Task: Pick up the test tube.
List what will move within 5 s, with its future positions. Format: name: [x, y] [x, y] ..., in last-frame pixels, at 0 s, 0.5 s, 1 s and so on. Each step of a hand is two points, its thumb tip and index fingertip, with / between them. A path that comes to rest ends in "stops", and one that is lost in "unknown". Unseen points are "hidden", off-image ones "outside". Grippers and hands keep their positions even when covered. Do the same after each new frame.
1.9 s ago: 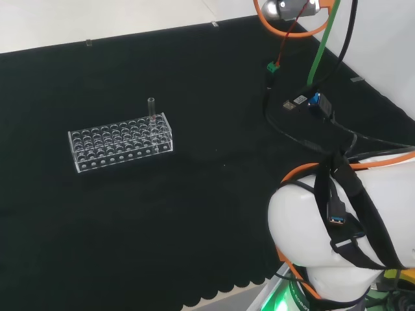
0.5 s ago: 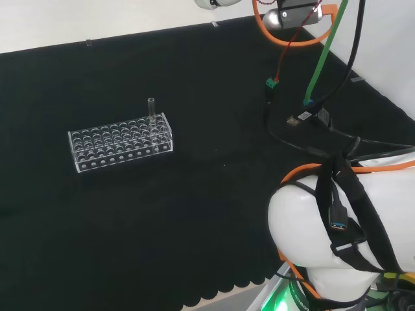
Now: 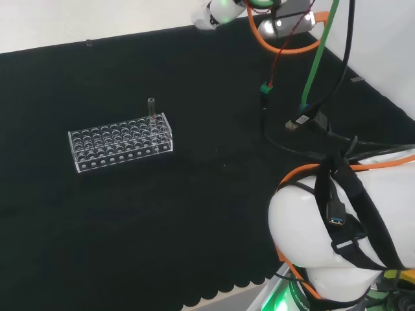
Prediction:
white robot hand: [195, 21]/[197, 0] [191, 54]/[192, 0] [187, 73]/[188, 20] [183, 93]/[183, 39] [180, 108]/[177, 57] [176, 118]/[173, 72] [171, 123]/[167, 79] [167, 123]/[162, 80] [163, 122]/[158, 79] [161, 122]/[156, 83] [157, 122]/[153, 88]

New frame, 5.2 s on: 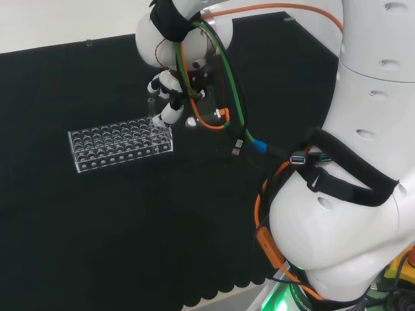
clear glass test tube: [153, 122] [153, 122] [153, 122] [152, 122] [151, 121] [149, 119] [147, 112] [147, 108] [147, 104] [147, 99] [145, 91]
white robot hand: [155, 122]/[150, 89] [152, 122]/[145, 91] [151, 121]/[147, 98] [147, 122]/[146, 104] [145, 120]/[144, 106] [142, 117]/[143, 106] [141, 111]/[141, 100] [141, 106]/[140, 95] [141, 103]/[140, 93] [141, 100]/[140, 89] [138, 92]/[137, 81]

